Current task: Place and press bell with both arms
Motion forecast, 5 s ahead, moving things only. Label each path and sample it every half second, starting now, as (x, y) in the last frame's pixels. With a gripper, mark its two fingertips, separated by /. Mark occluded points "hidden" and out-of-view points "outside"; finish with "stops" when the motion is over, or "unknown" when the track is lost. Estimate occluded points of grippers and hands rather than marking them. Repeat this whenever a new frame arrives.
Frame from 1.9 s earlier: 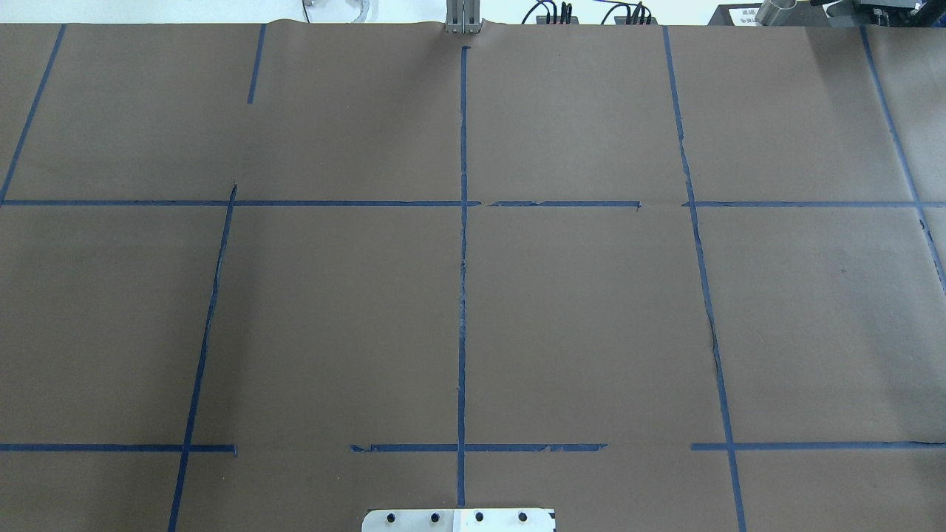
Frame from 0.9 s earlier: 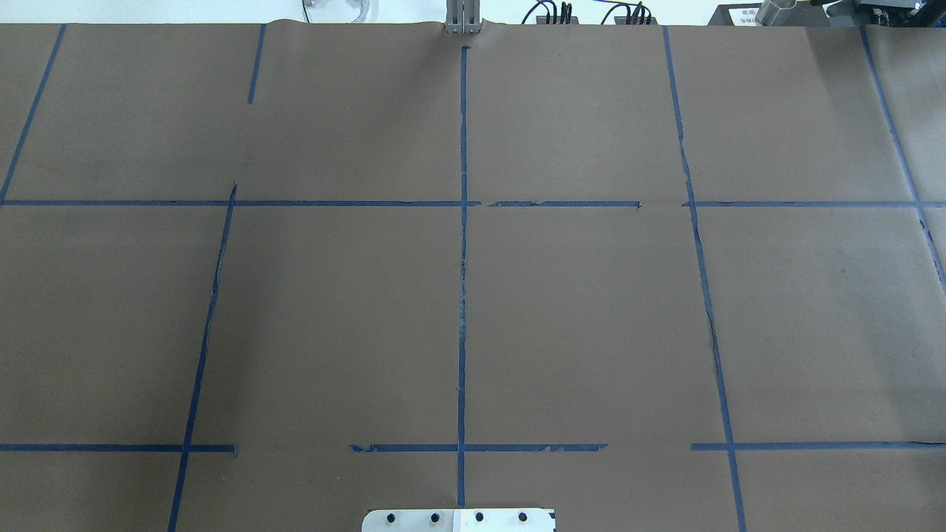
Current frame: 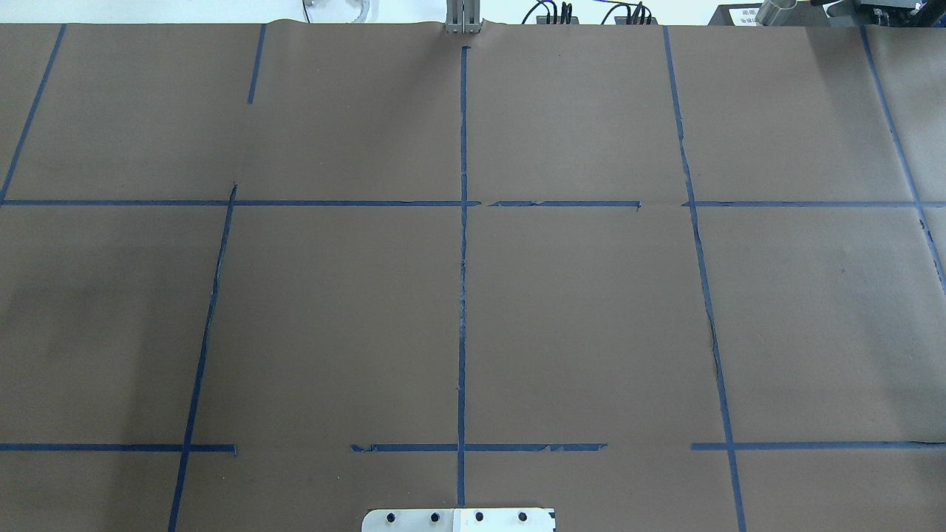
robot's left gripper: outside outside outside outside outside outside outside outside outside outside (100, 249)/(136, 245)

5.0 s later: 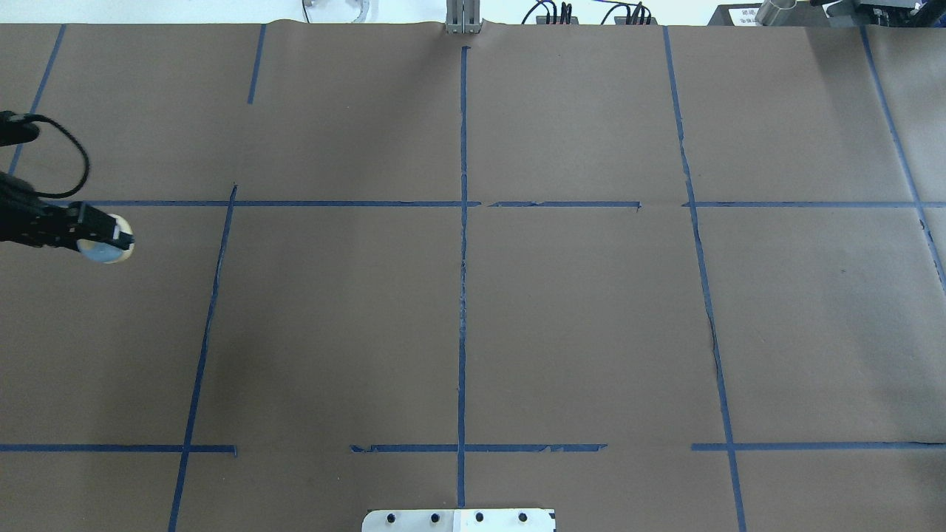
light blue call bell: (106, 239) (292, 230) (423, 205) (452, 194) (465, 196) stops
robot's left gripper: (100, 249)/(136, 245) (289, 240)/(329, 231) (406, 215)/(443, 202) (449, 199)/(482, 185) (448, 204)/(482, 191) (443, 209)/(491, 191) (433, 190)/(483, 173) (336, 193)/(393, 188) (166, 194)/(226, 200) outside outside
robot's right gripper: outside outside outside outside outside outside outside outside outside (813, 213)/(859, 196) (665, 210)/(718, 197)

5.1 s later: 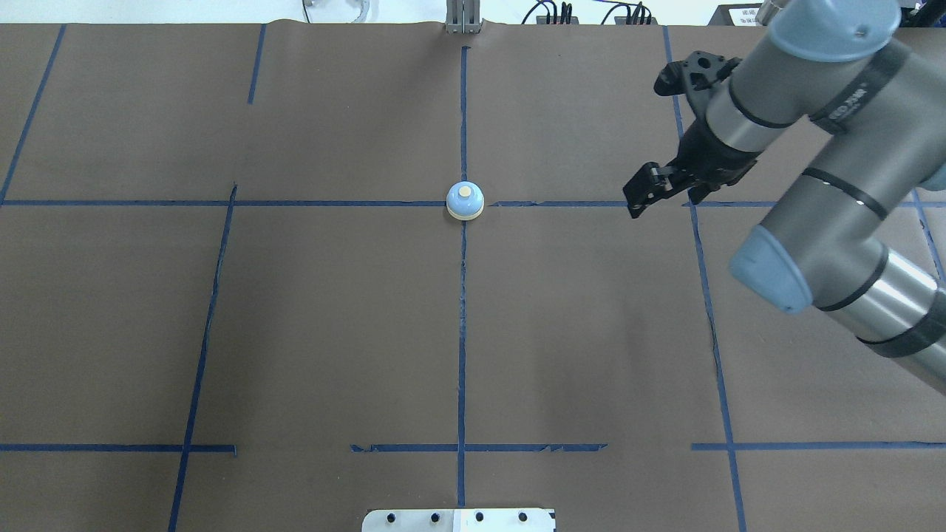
robot's right gripper: (632, 212)/(687, 199) (506, 201)/(547, 198) (462, 188)/(462, 188) (458, 184)/(458, 184) (460, 193)/(460, 193) (442, 169)/(442, 169) (469, 150)/(500, 150) (627, 148)/(680, 140) (810, 190)/(860, 174) outside outside

